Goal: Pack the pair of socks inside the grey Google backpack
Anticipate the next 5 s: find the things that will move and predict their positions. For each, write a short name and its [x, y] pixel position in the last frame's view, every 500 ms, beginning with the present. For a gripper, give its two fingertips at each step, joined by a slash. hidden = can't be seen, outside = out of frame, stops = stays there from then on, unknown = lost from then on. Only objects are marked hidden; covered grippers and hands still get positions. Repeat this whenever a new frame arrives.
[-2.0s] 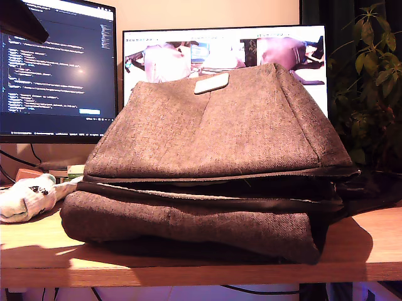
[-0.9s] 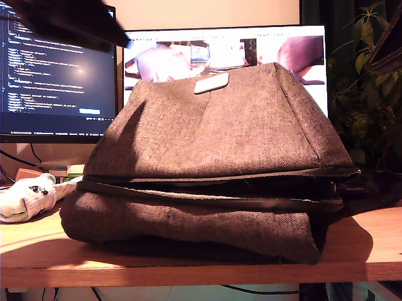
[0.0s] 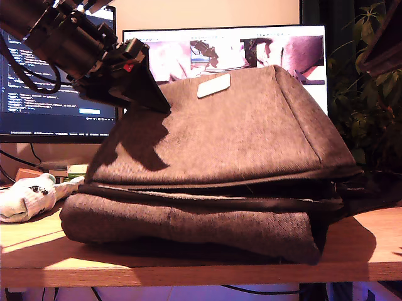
grey backpack: [210, 167] [218, 157] [232, 147] [237, 140] [238, 138] [230, 132] [219, 133] [211, 130] [188, 116] stops
left gripper: [171, 110]/[167, 114] [174, 63]/[170, 68] [188, 33]/[184, 38] [190, 13]/[186, 18] [190, 8]/[186, 14] [177, 5]/[172, 10] [169, 15]/[164, 20] [137, 2]/[121, 3] outside [77, 58]/[68, 55] [33, 98]/[6, 95]
right gripper: [358, 65]/[368, 75] [329, 55]/[337, 63] [285, 53]/[292, 75] [196, 107]/[224, 116] [196, 133]/[220, 145] [199, 115]/[221, 124] [227, 71]/[239, 76] [237, 68]/[246, 71] outside outside outside

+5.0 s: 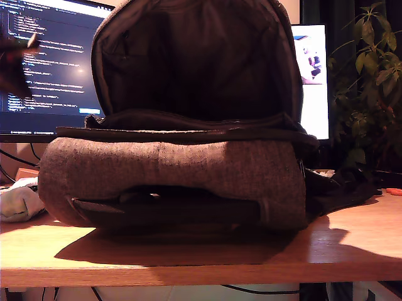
pair of patterned socks: [31, 198] [31, 198] [31, 198] [31, 199] [28, 200] [37, 115] [39, 63] [35, 41] [40, 22] [55, 19] [102, 33]
left gripper: [33, 98]/[6, 95] [61, 124]/[28, 129] [51, 158]/[20, 163] [41, 193]/[13, 198] [36, 198]/[25, 197] [48, 115]/[39, 114] [48, 60]/[40, 62] [41, 31]/[34, 35] [35, 6]/[30, 12] outside outside

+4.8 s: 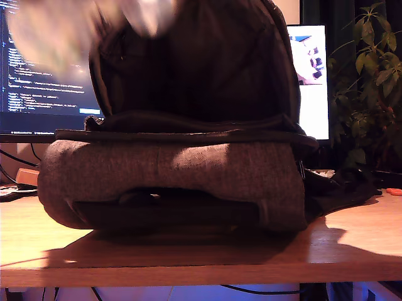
grey backpack: [187, 119] [185, 117] [184, 116] [188, 115] [197, 115] [200, 116] [202, 119] [202, 119] [201, 119] [197, 120] [191, 121]
pair of patterned socks: [82, 26] [133, 42] [185, 58] [220, 73] [227, 76] [228, 73] [228, 89] [228, 97] [226, 106] [219, 111] [209, 112]
left gripper: outside outside outside [205, 64]/[197, 69] [214, 68]/[205, 73] [219, 62]/[208, 69] [225, 77]/[206, 83] [233, 78]/[193, 86] [231, 75]/[182, 85] [208, 70]/[173, 80] [174, 63]/[154, 73]

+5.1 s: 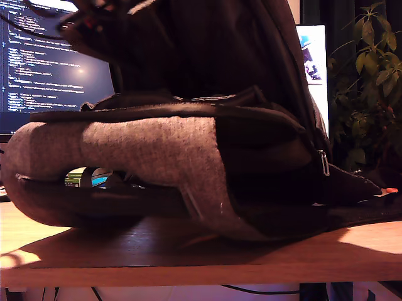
grey backpack: [190, 122] [189, 123] [190, 126] [197, 124] [196, 130] [188, 144] [183, 157] [180, 163] [179, 167] stops
pair of patterned socks: [206, 113] [202, 114] [198, 116] [204, 115] [202, 121] [197, 135] hidden hidden hidden hidden hidden
left gripper: [160, 60]/[144, 69] [126, 47]/[117, 54] [112, 34]/[105, 40] [98, 24]/[94, 29] [91, 19]/[86, 23] [88, 18]/[83, 23] [88, 18]/[83, 23] [91, 16]/[87, 21] [95, 13]/[90, 18] [97, 7]/[92, 13] [72, 34]/[67, 40]
right gripper: outside outside outside outside outside [163, 64]/[171, 66] [156, 116]/[163, 120] [162, 77]/[175, 82] [168, 43]/[185, 48] outside [274, 46]/[277, 51]

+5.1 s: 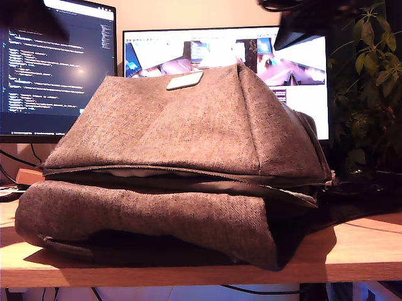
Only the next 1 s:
left gripper: [69, 38]/[65, 43] [21, 11]/[16, 18] outside
right gripper: [274, 46]/[277, 51] [325, 29]/[329, 33] outside

